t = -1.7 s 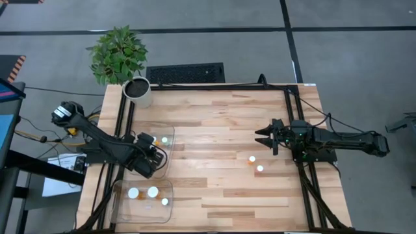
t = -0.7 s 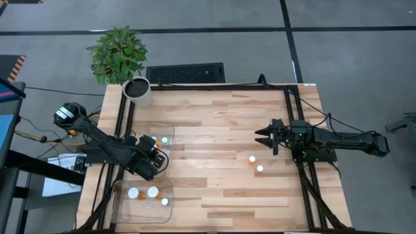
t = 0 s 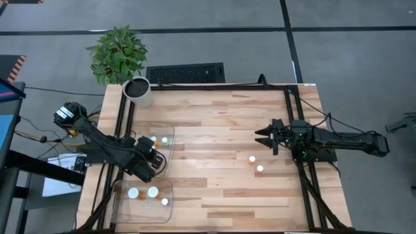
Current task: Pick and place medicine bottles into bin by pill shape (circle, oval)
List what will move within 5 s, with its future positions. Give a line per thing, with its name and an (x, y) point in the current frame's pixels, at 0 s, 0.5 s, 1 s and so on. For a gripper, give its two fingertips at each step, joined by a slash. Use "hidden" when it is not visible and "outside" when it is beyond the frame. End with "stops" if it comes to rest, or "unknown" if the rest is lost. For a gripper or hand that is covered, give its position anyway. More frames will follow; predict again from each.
robot's left gripper: (150, 146)/(155, 149) (150, 147)/(154, 149) (151, 149)/(155, 152) (148, 147)/(156, 152) (149, 143)/(157, 149) (192, 140)/(197, 150) (234, 139)/(237, 149) (256, 147)/(258, 157) (256, 150)/(257, 160) (253, 152)/(254, 162) (252, 155)/(253, 162)

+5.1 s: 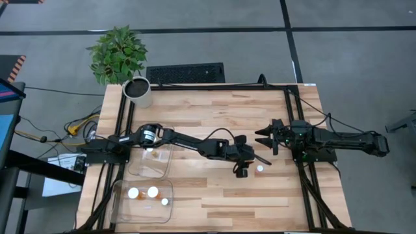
small orange pill bottle: (251, 161) (251, 163) (250, 166) (250, 168) (250, 168) (249, 169) (249, 169) (248, 170) (248, 170) (245, 170) (242, 168)
robot's left gripper: (252, 155)/(253, 161) (253, 158)/(253, 162) (252, 158)/(252, 160) (248, 155)/(248, 165) (255, 158)/(252, 170) (253, 161)/(249, 172) (246, 165)/(243, 174) (245, 166)/(243, 173) (243, 166)/(241, 173) (241, 167)/(240, 171) (234, 163)/(234, 168)

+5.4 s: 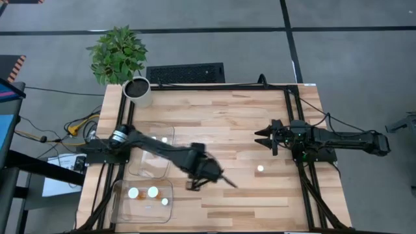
robot's left gripper: (200, 164)/(200, 169) (174, 178)/(173, 184) (155, 200)/(157, 207) (136, 211)/(139, 217) (121, 207)/(123, 213) (125, 207)/(127, 212) (127, 205)/(129, 211) stops

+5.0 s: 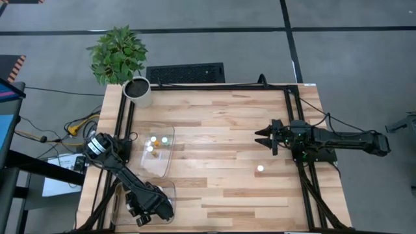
robot's left gripper: (127, 204)/(129, 210) (128, 205)/(129, 210) (126, 206)/(128, 213) (127, 202)/(130, 211) (123, 200)/(126, 210) (141, 198)/(142, 208) (204, 152)/(205, 163) (248, 150)/(245, 166) (262, 162)/(258, 175) stops

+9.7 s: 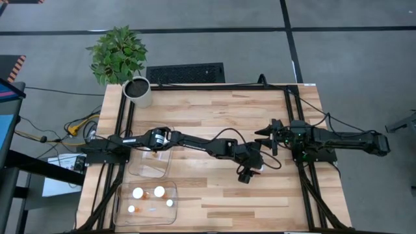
pale white-capped pill bottle: (259, 170) (259, 170) (259, 170) (259, 170) (259, 170) (258, 169) hidden hidden (160, 147) stops
robot's left gripper: (263, 164)/(260, 173) (262, 166)/(259, 175) (265, 164)/(262, 173) (263, 164)/(260, 173) (263, 166)/(261, 173) (262, 167)/(261, 172) (245, 167)/(244, 172) (212, 158)/(212, 164) (165, 145)/(169, 150) (161, 142)/(165, 145) (161, 144)/(165, 147)

